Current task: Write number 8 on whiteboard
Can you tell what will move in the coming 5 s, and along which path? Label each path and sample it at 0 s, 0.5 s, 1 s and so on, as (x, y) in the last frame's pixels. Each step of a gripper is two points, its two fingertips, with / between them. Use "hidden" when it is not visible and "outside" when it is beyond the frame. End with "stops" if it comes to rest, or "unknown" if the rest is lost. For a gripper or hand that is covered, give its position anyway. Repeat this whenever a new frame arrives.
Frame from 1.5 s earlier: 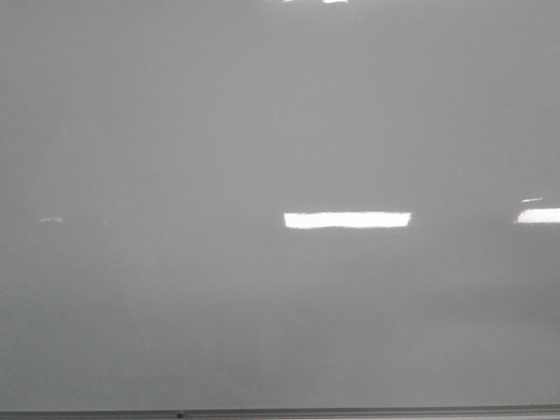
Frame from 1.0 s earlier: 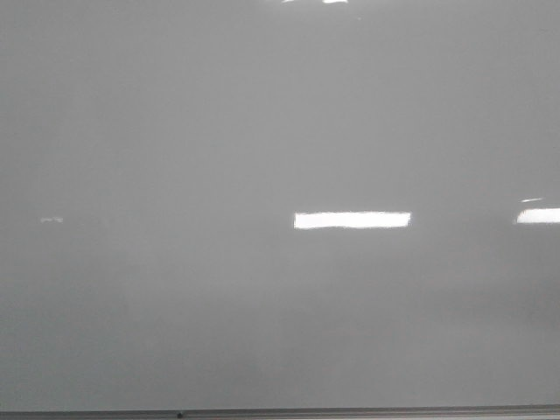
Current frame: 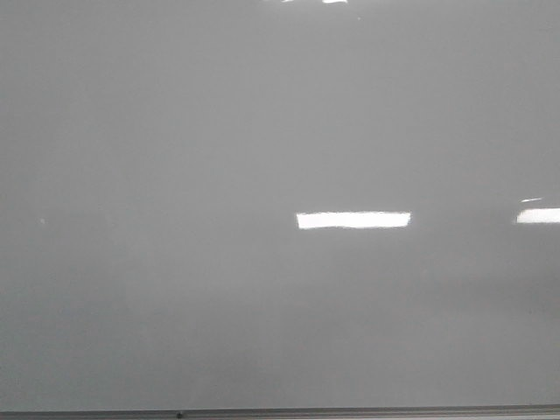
black whiteboard marker with taped red piece: hidden hidden hidden hidden hidden hidden hidden hidden (62, 100) (171, 86) (176, 84)
robot's left gripper: outside outside outside outside outside outside outside outside (112, 138)/(120, 148) (216, 156)/(225, 174) (219, 152)/(228, 170)
robot's right gripper: outside outside outside outside outside outside outside outside outside outside (115, 1)/(153, 8)

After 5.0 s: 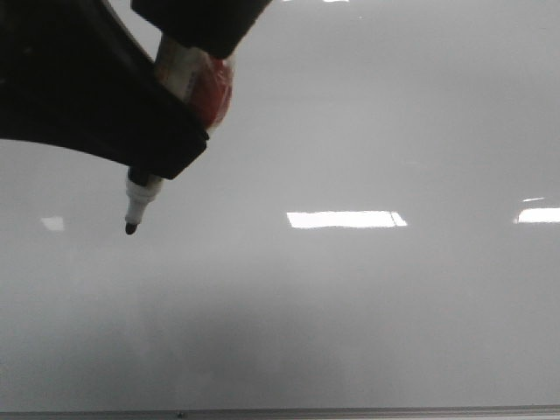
black whiteboard marker with taped red piece: (176, 84) (225, 60) (274, 36) (288, 45) (253, 101) (260, 165) (276, 238) (226, 229) (237, 184) (271, 123) (206, 108)
robot's left gripper: (219, 152)/(228, 170) (218, 123)/(249, 169) outside outside stops
robot's right gripper: (116, 3)/(152, 9) (172, 41)/(185, 39) (369, 18)/(380, 26) (315, 6)/(328, 21) (274, 79)/(288, 86) (264, 137)/(279, 144) (307, 215)/(321, 219) (225, 193)/(241, 198) (254, 151)/(269, 157) (298, 77)/(311, 85) (213, 56)/(227, 65)

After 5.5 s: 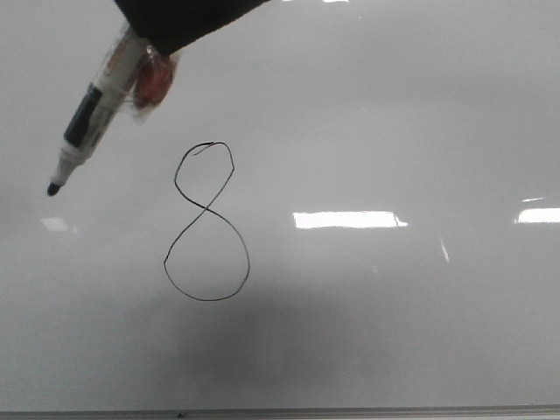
black whiteboard marker with taped red piece: (122, 72) (10, 41) (3, 42) (5, 51) hidden hidden hidden hidden hidden hidden hidden

